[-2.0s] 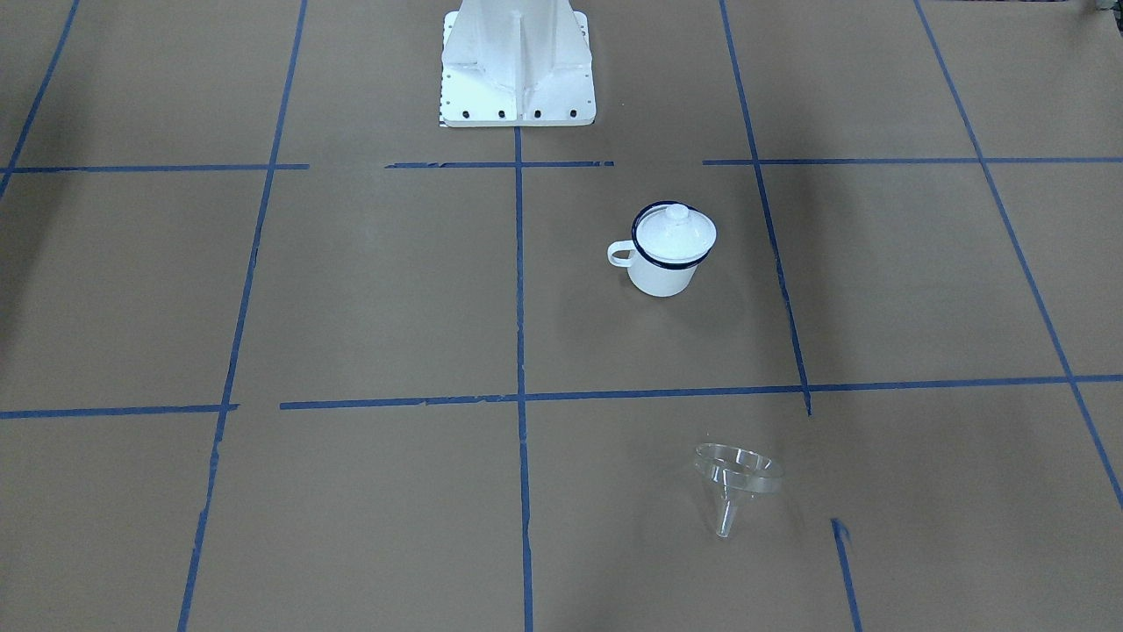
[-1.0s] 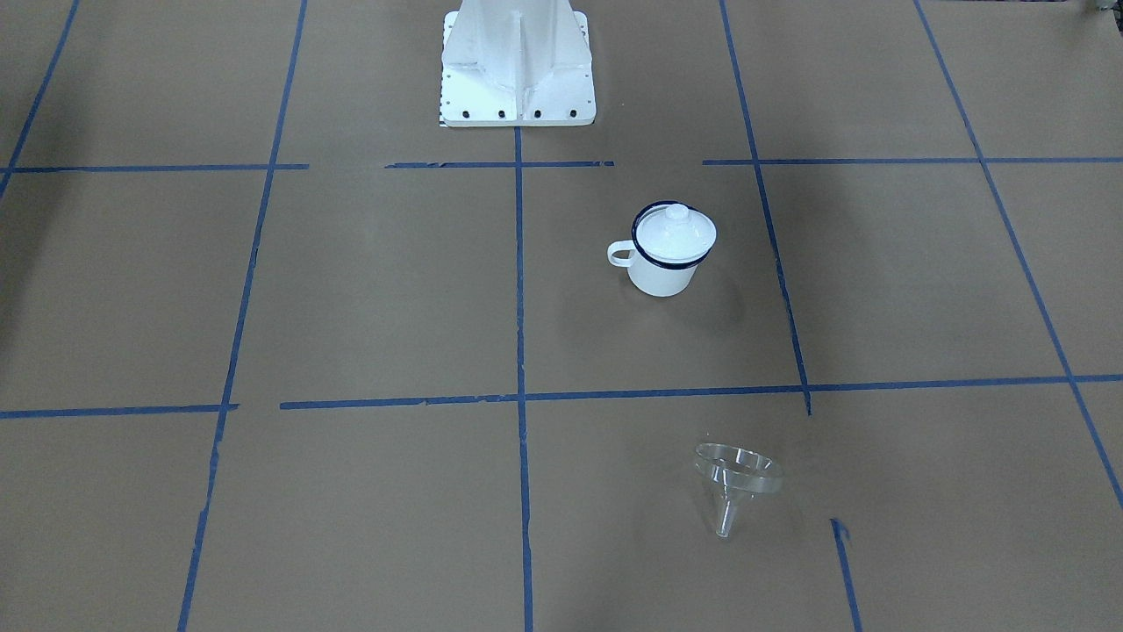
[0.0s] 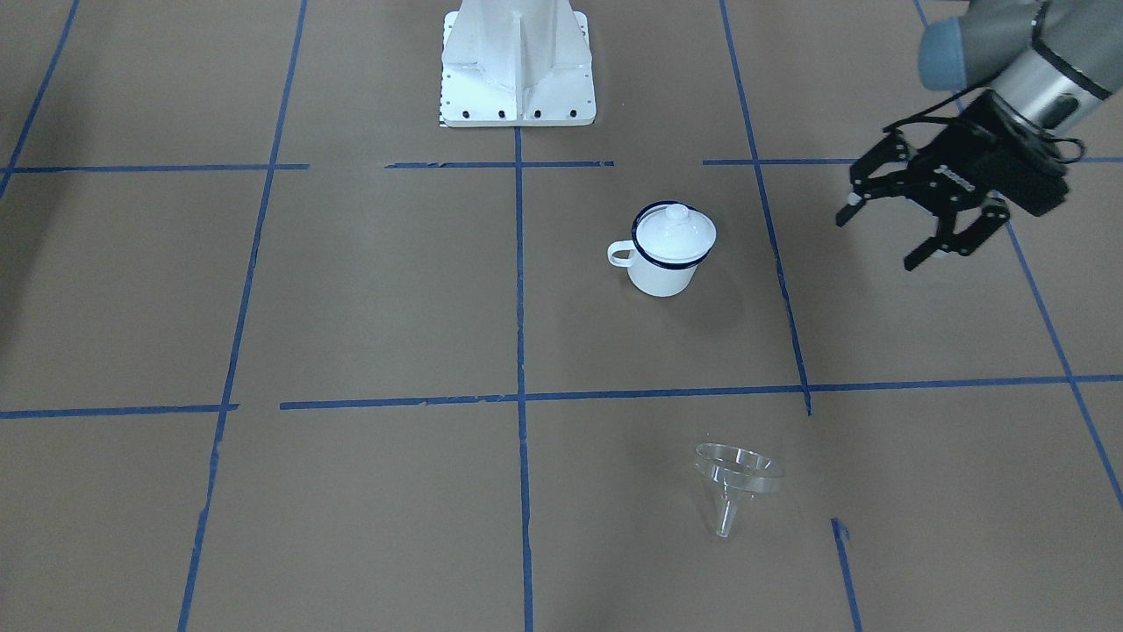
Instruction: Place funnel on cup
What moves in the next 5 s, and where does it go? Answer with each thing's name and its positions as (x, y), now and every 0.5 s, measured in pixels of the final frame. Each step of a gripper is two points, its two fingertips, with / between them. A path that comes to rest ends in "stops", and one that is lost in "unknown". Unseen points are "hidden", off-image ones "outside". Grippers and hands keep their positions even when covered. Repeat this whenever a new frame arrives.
white lid with knob: (676, 233) (676, 233) (676, 233) (676, 233) (676, 233) (676, 233) (676, 233) (676, 233) (676, 233) (676, 233) (707, 221)
robot's left gripper: (908, 269)/(845, 228) (756, 208)/(689, 195) (708, 197)/(644, 198) (704, 203)/(645, 207) (700, 207)/(646, 210) (697, 208)/(647, 211) (697, 209)/(648, 212) (698, 211)/(651, 213) (693, 213)/(656, 215) (686, 214)/(662, 215) (705, 208)/(680, 207)

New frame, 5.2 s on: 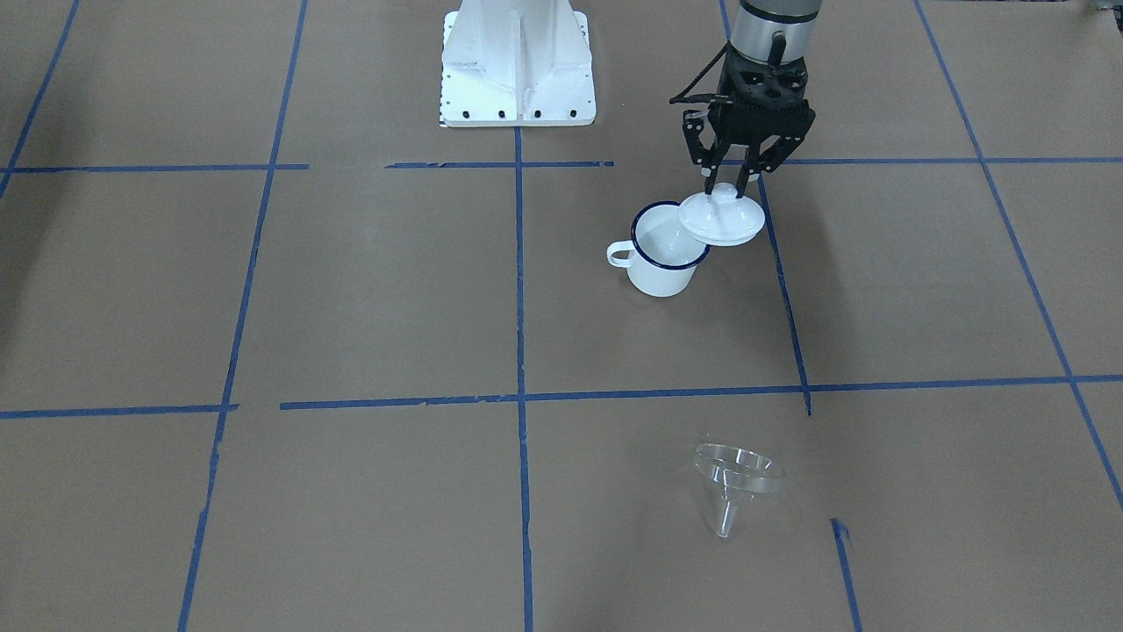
robot's left gripper: (733, 198)/(708, 195) (786, 188)/(762, 183) (764, 205)/(743, 200) (757, 207)/(736, 201) (758, 211)/(738, 206) (778, 213)/(726, 200) (828, 251)/(763, 243) (806, 307)/(756, 311) (750, 414)/(731, 435) (727, 457)/(716, 480) (742, 479)/(736, 495)

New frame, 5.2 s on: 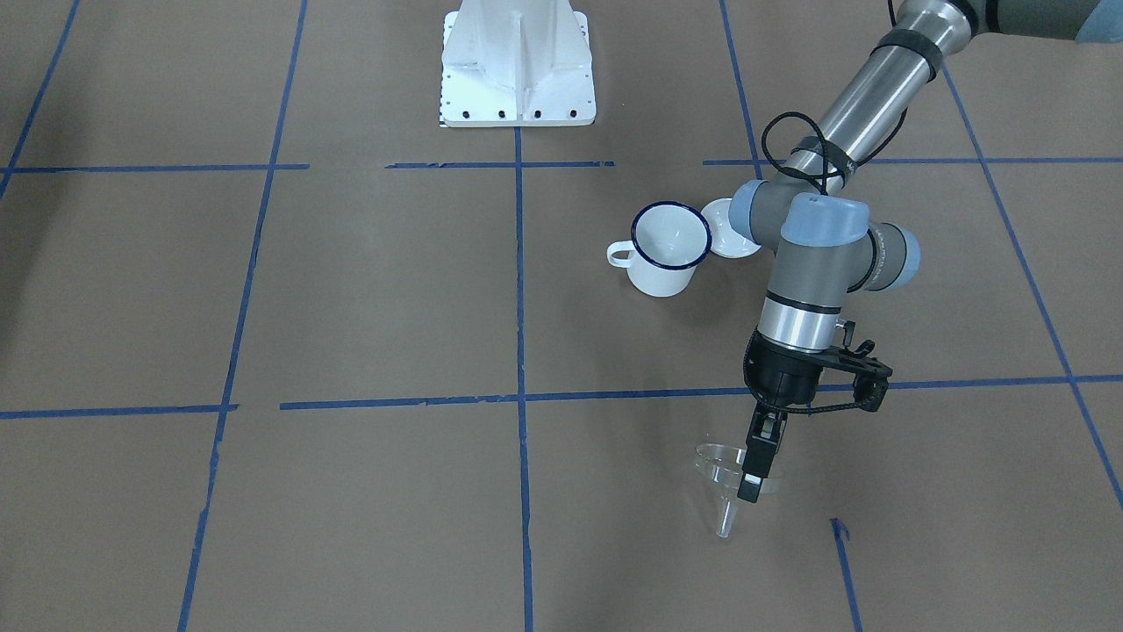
clear funnel: (735, 479) (738, 479) (743, 415) (748, 338) (753, 262) (726, 243) (699, 226) (681, 219) (676, 225) stops
robot's left gripper: (750, 485)/(746, 499) (754, 487)/(750, 500) (734, 482)/(733, 483) (697, 385)/(695, 386) (709, 260)/(707, 261) (692, 221)/(688, 222) (656, 222)/(653, 222) (643, 229)/(640, 230) (639, 232)/(636, 232) (650, 234)/(628, 235) (714, 241)/(646, 235)

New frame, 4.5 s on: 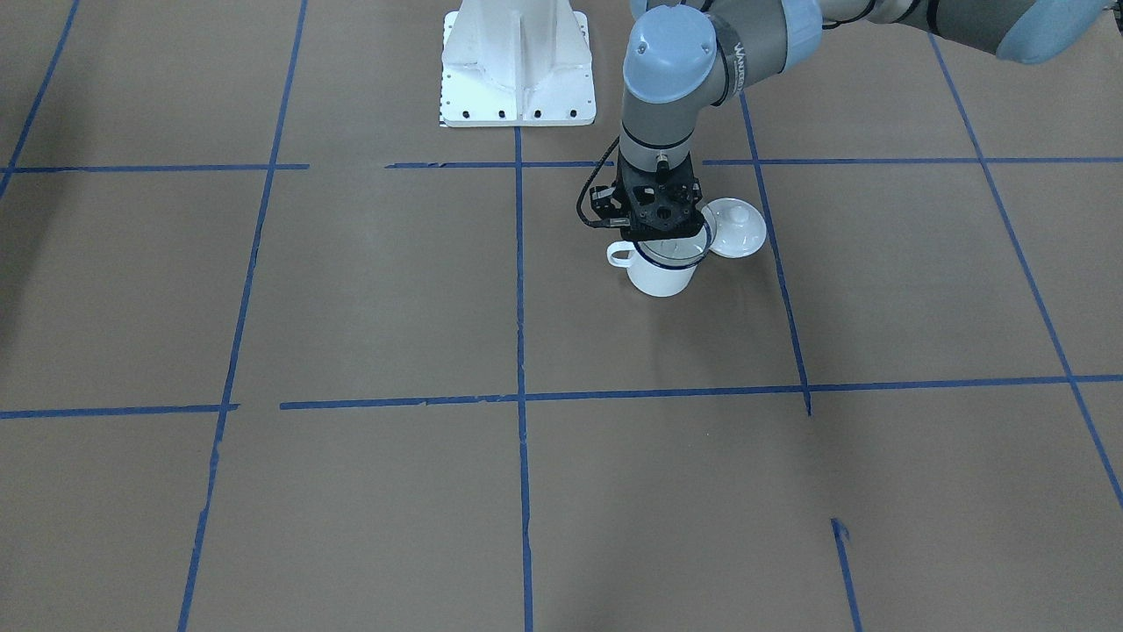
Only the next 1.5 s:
robot's left gripper: (650, 234)/(628, 235) (705, 238)/(638, 233) (949, 286)/(872, 262) outside

